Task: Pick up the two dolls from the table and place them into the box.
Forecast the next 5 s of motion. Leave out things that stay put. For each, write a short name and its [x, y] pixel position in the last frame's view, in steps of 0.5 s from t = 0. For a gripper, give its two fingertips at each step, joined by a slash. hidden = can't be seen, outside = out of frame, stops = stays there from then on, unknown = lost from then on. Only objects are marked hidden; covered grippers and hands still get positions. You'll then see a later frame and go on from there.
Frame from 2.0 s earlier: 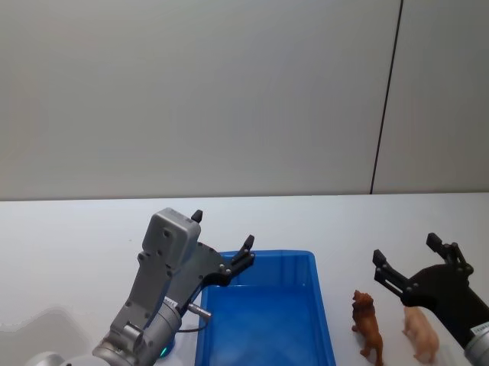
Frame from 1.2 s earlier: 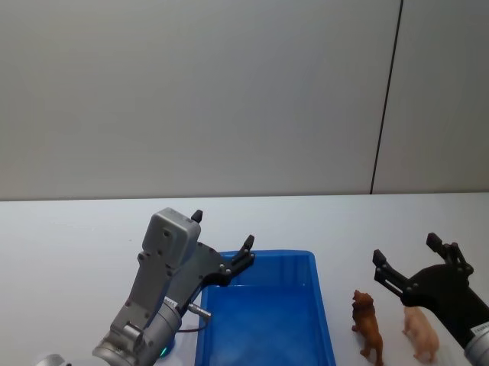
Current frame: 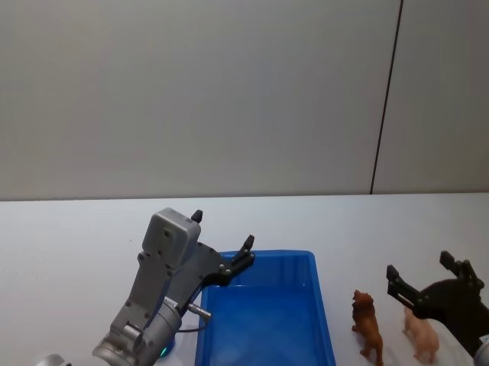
pink toy pig: [420, 329] [420, 329] [420, 329] [419, 320] [417, 303] [394, 283] [346, 289] [292, 330] [248, 364] stops
robot's right gripper: [390, 272]/[440, 258] [396, 302]/[445, 290] [398, 327]/[443, 317] [409, 340]/[433, 335] [411, 326]/[429, 322] [388, 295]/[407, 288] [336, 290]/[353, 281] [275, 307]/[296, 292] [257, 317]/[294, 291] [288, 306]/[329, 281] [339, 310]/[386, 289]

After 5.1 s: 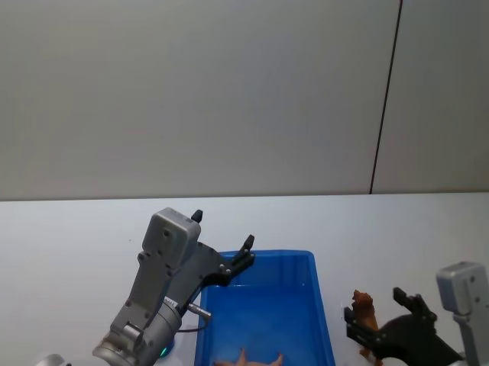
brown toy lion: [367, 325] [367, 325] [367, 325] [362, 316] [347, 291] [321, 282] [293, 316] [291, 332] stops
robot's left gripper: [198, 214]/[247, 239] [198, 214]/[247, 239] [199, 214]/[247, 239] [198, 214]/[247, 239] [198, 214]/[247, 239] [198, 214]/[247, 239] [199, 214]/[247, 239] [199, 215]/[247, 239] [198, 214]/[247, 239] [198, 215]/[247, 239] [176, 228]/[225, 249]
robot's right gripper: [347, 314]/[394, 294] [358, 332]/[404, 315] [348, 341]/[385, 327] [354, 337]/[371, 330] [348, 304]/[363, 299] [308, 279]/[322, 272] [270, 288]/[294, 275] [278, 284]/[322, 264] [329, 276]/[377, 260] [359, 275]/[410, 262] [368, 275]/[420, 263]

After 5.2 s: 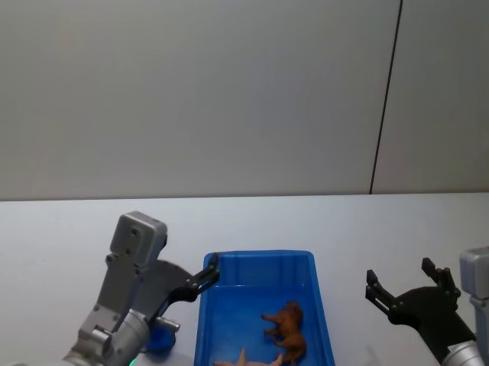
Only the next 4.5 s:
blue pawn-shaped toy: [158, 338] [158, 338] [158, 338] [158, 338] [158, 336] [161, 323] [175, 288] [209, 271] [239, 288] [249, 295]
robot's left gripper: [162, 239]/[211, 259] [141, 265]/[189, 282] [131, 287]/[177, 303] [135, 302]/[177, 316] [147, 319]/[168, 326] [154, 311]/[165, 315] [170, 277]/[177, 280] [208, 259]/[216, 263] [227, 252]/[254, 268] [227, 248]/[269, 274]

